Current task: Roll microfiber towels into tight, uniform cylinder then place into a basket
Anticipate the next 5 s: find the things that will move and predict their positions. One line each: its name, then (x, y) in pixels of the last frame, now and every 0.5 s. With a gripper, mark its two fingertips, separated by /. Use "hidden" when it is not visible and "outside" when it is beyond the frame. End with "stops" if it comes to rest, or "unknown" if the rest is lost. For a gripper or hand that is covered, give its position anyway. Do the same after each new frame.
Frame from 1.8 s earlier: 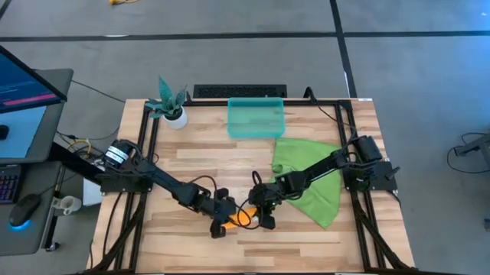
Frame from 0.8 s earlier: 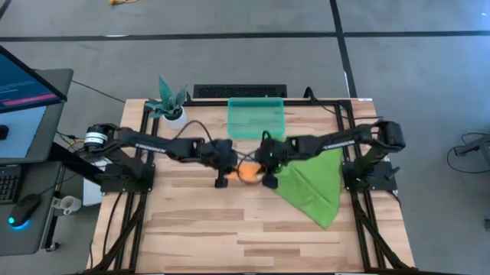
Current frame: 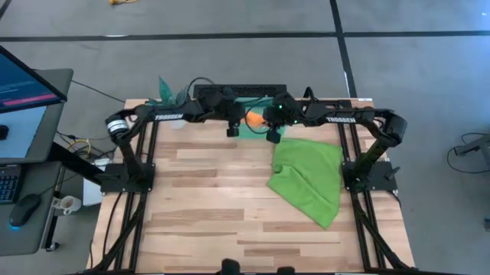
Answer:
orange rolled towel: (253, 119) (256, 125) (257, 128) (259, 129) (260, 130) stops
robot's left gripper: (246, 115)/(247, 116) (248, 123)/(248, 125) (246, 128)/(245, 130) (245, 121)/(245, 127) (243, 110)/(243, 117) (240, 106)/(240, 112) (237, 108)/(237, 115) (240, 124)/(241, 130) (253, 157)/(252, 164) (261, 175)/(260, 183) (277, 182)/(277, 189)
robot's right gripper: (261, 122)/(261, 121) (267, 126)/(267, 125) (268, 130)/(268, 128) (271, 131)/(271, 130) (270, 134)/(271, 129) (271, 135)/(273, 125) (276, 130)/(278, 120) (286, 150)/(290, 141) (292, 174)/(295, 165) (296, 186)/(300, 179) (296, 192)/(300, 185)

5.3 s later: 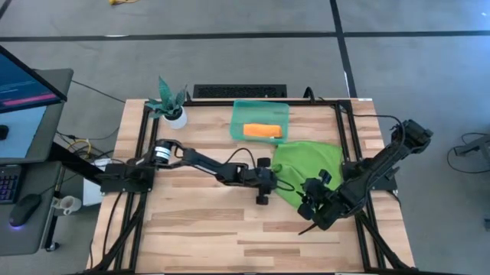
green microfiber towel: (309, 179) (304, 184) (294, 194) (293, 195) (290, 195) (285, 194) (281, 194) (275, 193) (269, 194) stops
robot's left gripper: (278, 180)/(278, 186) (262, 204)/(262, 211) (255, 222)/(255, 229) (266, 205)/(266, 212) (272, 183)/(272, 190) (263, 187)/(263, 192) (251, 190)/(251, 193) (236, 192)/(237, 194) (231, 196)/(232, 198) (237, 202)/(238, 204) (246, 209)/(246, 211)
robot's right gripper: (296, 192)/(300, 185) (296, 192)/(300, 185) (292, 201)/(296, 193) (291, 206)/(294, 198) (291, 205)/(294, 197) (291, 204)/(294, 196) (291, 203)/(294, 194) (290, 201)/(293, 193) (289, 202)/(292, 193) (288, 204)/(291, 195) (287, 214)/(289, 204)

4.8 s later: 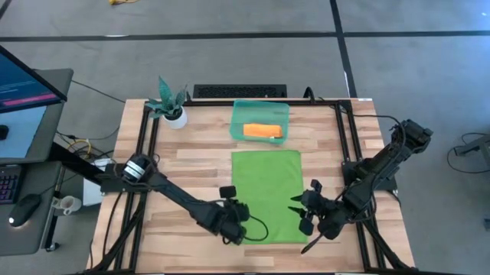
green microfiber towel: (268, 197) (268, 198) (268, 198) (268, 198) (268, 198) (268, 198) (268, 198) (268, 198) (270, 201) (271, 208) (273, 203)
robot's left gripper: (242, 205)/(242, 208) (244, 220)/(244, 223) (236, 231)/(236, 234) (235, 227)/(235, 236) (242, 231)/(240, 241) (241, 234)/(239, 243) (239, 236)/(236, 245) (238, 236)/(237, 239) (235, 236)/(235, 236) (227, 235)/(227, 235) (231, 215)/(231, 215)
robot's right gripper: (288, 208)/(291, 199) (289, 224)/(289, 213) (300, 229)/(298, 218) (303, 236)/(301, 225) (304, 243)/(302, 233) (302, 247)/(300, 238) (300, 244)/(299, 235) (300, 240)/(300, 237) (301, 250)/(301, 249) (298, 263)/(298, 263) (299, 240)/(299, 240)

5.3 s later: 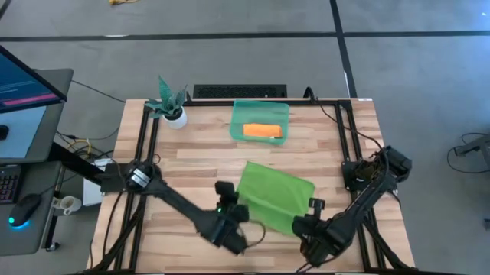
robot's left gripper: (237, 191)/(237, 191) (245, 174)/(245, 174) (247, 170)/(247, 170) (246, 169)/(246, 169) (242, 165)/(243, 168) (241, 165)/(242, 172) (240, 181)/(240, 188) (244, 182)/(245, 189) (241, 166)/(244, 174) (261, 192)/(263, 199) (254, 191)/(256, 197)
robot's right gripper: (302, 221)/(302, 220) (308, 203)/(308, 203) (308, 199)/(308, 199) (305, 194)/(305, 194) (304, 191)/(304, 190) (303, 188)/(304, 188) (304, 192)/(306, 189) (307, 188)/(311, 179) (300, 189)/(304, 180) (292, 198)/(294, 190) (285, 184)/(287, 176)

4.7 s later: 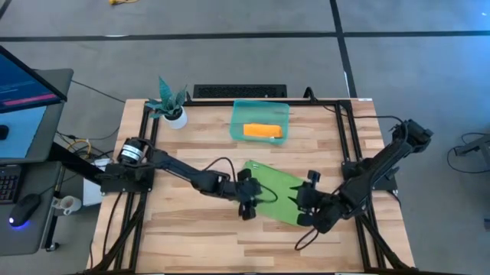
green microfiber towel: (275, 192) (275, 192) (268, 180) (262, 175) (260, 174) (259, 175) (259, 175) (253, 183) (243, 196) stops
robot's left gripper: (263, 192)/(264, 200) (250, 190)/(252, 196) (241, 168)/(243, 174) (249, 168)/(252, 174) (265, 185)/(268, 192) (269, 190)/(271, 197) (256, 202)/(257, 210) (239, 213)/(239, 221) (224, 216)/(222, 224) (235, 218)/(235, 226) (228, 225)/(228, 233)
robot's right gripper: (288, 197)/(290, 188) (283, 178)/(286, 170) (282, 182)/(285, 174) stops

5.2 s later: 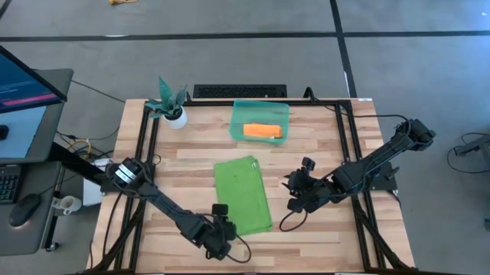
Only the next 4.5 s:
robot's left gripper: (228, 226)/(227, 234) (215, 223)/(214, 231) (207, 232)/(207, 240) (216, 233)/(216, 242) (222, 230)/(221, 239) (226, 228)/(224, 237) (231, 228)/(228, 239) (227, 231)/(225, 240) (225, 233)/(222, 241) (222, 228)/(220, 236)
robot's right gripper: (282, 183)/(284, 176) (271, 195)/(272, 188) (273, 231)/(272, 223) (265, 234)/(264, 225) (265, 235)/(263, 223) (262, 237)/(259, 226) (263, 238)/(260, 227) (263, 238)/(260, 227) (262, 238)/(259, 228) (262, 235)/(259, 224)

